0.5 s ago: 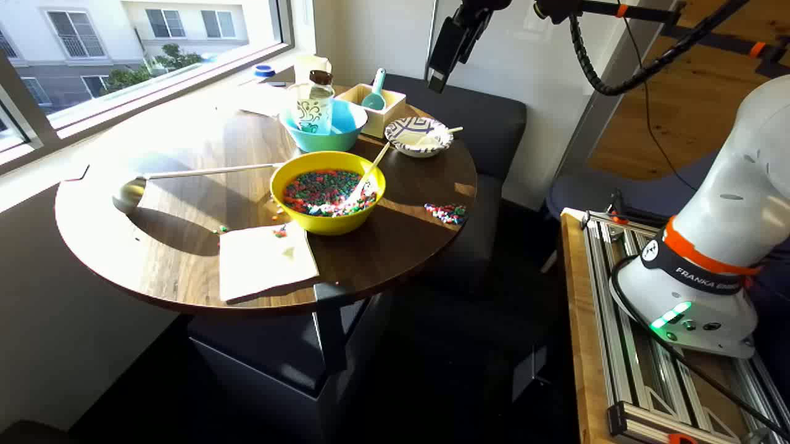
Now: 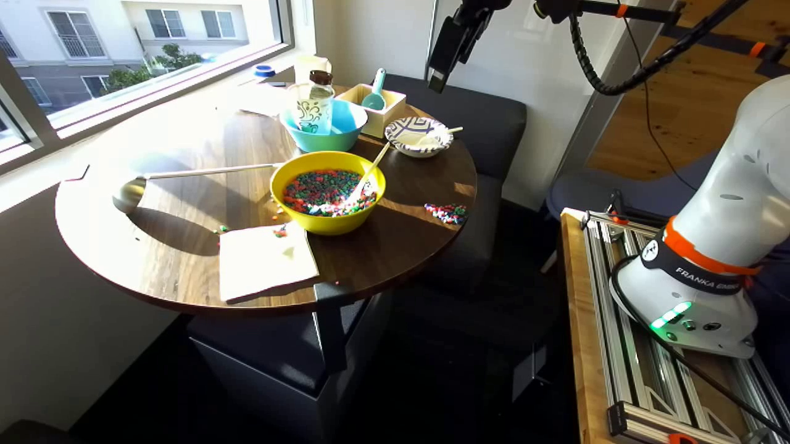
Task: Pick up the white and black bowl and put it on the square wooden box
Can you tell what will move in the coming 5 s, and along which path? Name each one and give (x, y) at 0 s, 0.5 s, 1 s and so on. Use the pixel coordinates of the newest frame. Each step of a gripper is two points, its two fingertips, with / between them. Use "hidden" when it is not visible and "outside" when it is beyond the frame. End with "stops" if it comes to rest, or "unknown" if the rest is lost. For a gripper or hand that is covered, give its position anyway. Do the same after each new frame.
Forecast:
white and black patterned bowl: (418, 136) (418, 136) (418, 136) (418, 136) (418, 136) (418, 136) (418, 136) (418, 136) (417, 136) (419, 134) (432, 124)
white plastic utensil: (431, 136) (431, 136) (431, 136) (431, 136) (431, 136) (431, 136) (431, 136) (431, 136) (430, 136) (434, 132) (450, 119)
gripper: (458, 60)/(436, 89) (480, 92)/(453, 103) (493, 104)/(465, 109) (496, 118)/(467, 110) (488, 114)/(460, 100) (471, 108)/(444, 93) (455, 117)/(429, 104) (456, 137)/(431, 130) (446, 137)/(431, 131) (435, 134)/(431, 132) (455, 123)/(453, 122)

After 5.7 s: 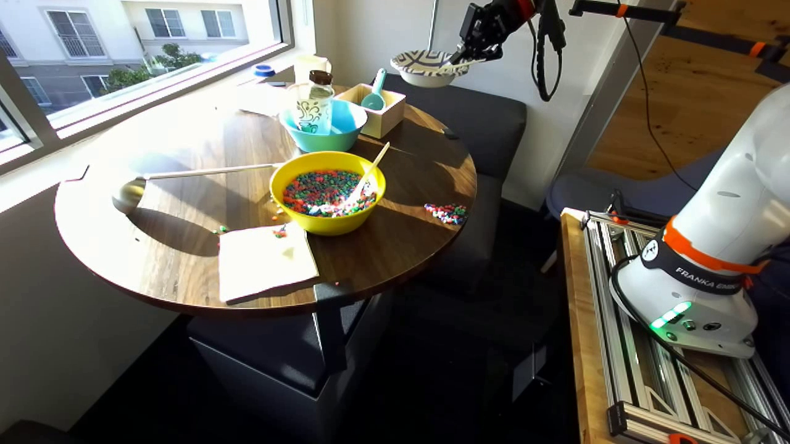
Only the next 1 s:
white and black patterned bowl: (430, 68) (394, 49) (377, 71)
white plastic utensil: (448, 67) (412, 49) (391, 71)
gripper: (453, 68)/(452, 66) (421, 47)/(419, 45) (402, 67)/(400, 65)

